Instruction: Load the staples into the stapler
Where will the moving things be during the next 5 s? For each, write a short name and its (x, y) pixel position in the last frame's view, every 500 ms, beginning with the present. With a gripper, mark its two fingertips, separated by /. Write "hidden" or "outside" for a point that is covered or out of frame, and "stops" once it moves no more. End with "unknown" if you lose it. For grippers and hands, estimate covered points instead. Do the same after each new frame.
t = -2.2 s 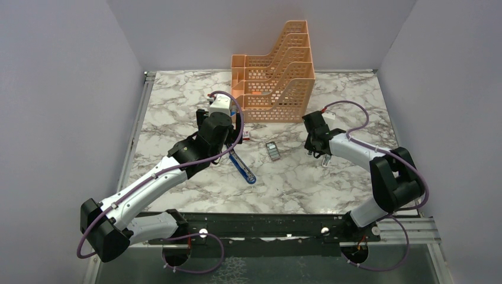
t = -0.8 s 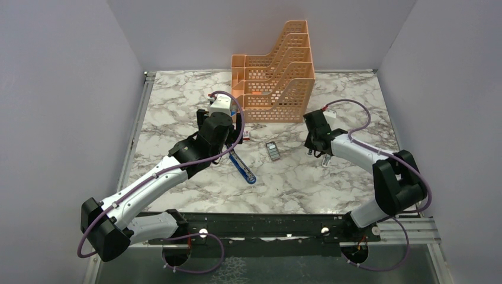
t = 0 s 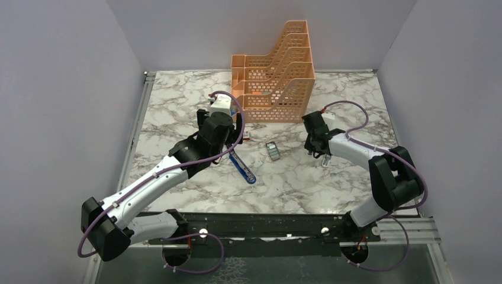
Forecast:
robot's right gripper: (311, 146)/(313, 147) (310, 146)/(314, 147) (309, 143)/(315, 145) (286, 144)/(296, 144) (270, 149)/(276, 147) (269, 147)/(276, 145) (269, 146)/(273, 144) stops

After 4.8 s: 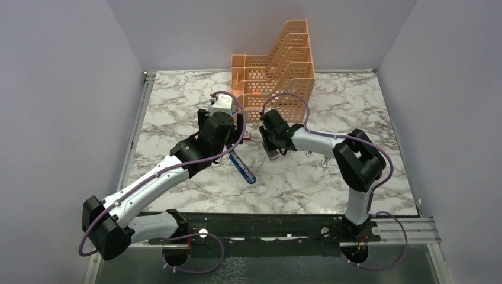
robot's right gripper: (266, 146)/(270, 145) (267, 143)/(271, 142) (282, 160)/(287, 159) (284, 169)/(293, 167) (285, 166)/(295, 165) (291, 171)/(299, 170) (291, 170)/(299, 169) (293, 167)/(297, 168) (292, 166)/(297, 166) (292, 164)/(295, 164) (269, 147)/(272, 147)

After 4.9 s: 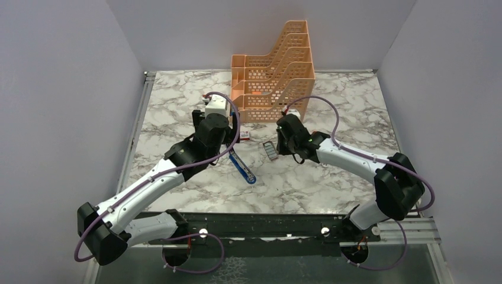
robot's left gripper: (210, 123)/(235, 125) (189, 121)/(215, 117) stops
robot's right gripper: (278, 148)/(280, 148) (244, 155)/(246, 154) (235, 160)/(238, 158) (237, 160)/(239, 158) (238, 161)/(240, 160) (238, 161)/(240, 160) (239, 162)/(241, 160) (240, 165)/(244, 162) (239, 160)/(248, 156) (263, 144)/(268, 143) (266, 149)/(272, 148)

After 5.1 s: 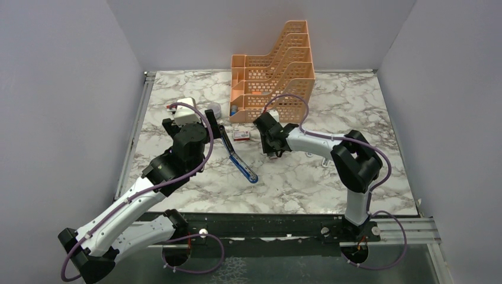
robot's right gripper: (267, 149)/(272, 148) (266, 146)/(274, 145) (269, 141)/(275, 141) (269, 141)/(273, 141) (268, 143)/(275, 142) (269, 142)/(274, 141) (268, 142)/(273, 142) (268, 142)/(272, 141) (272, 143)/(275, 143) (289, 167)/(292, 166) (285, 163)/(294, 163)

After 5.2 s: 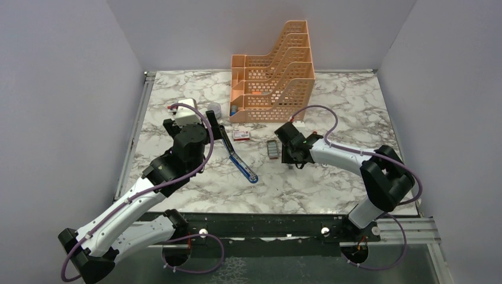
robot's right gripper: (286, 159)/(293, 159) (290, 165)/(295, 165) (290, 170)/(297, 170) (291, 171)/(295, 171) (290, 170)/(296, 170) (291, 169)/(294, 170) (297, 165)/(300, 165) (327, 154)/(330, 155) stops

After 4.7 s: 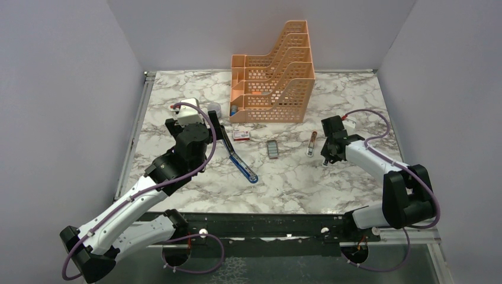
robot's left gripper: (188, 124)/(214, 119) (188, 124)/(215, 119) (188, 124)/(215, 119) (188, 124)/(215, 119) (188, 124)/(215, 119) (188, 124)/(215, 119) (188, 124)/(215, 119) (189, 124)/(216, 119) (203, 130)/(227, 126) (205, 156)/(222, 151) (188, 155)/(204, 146)
robot's right gripper: (327, 154)/(330, 155) (328, 153)/(331, 154) (328, 156)/(331, 158) (328, 155)/(331, 156) (328, 156)/(330, 157) (327, 156)/(330, 157) (326, 156)/(330, 158) (321, 149)/(330, 153) (286, 142)/(299, 142) (234, 126)/(248, 120) (208, 130)/(220, 122)

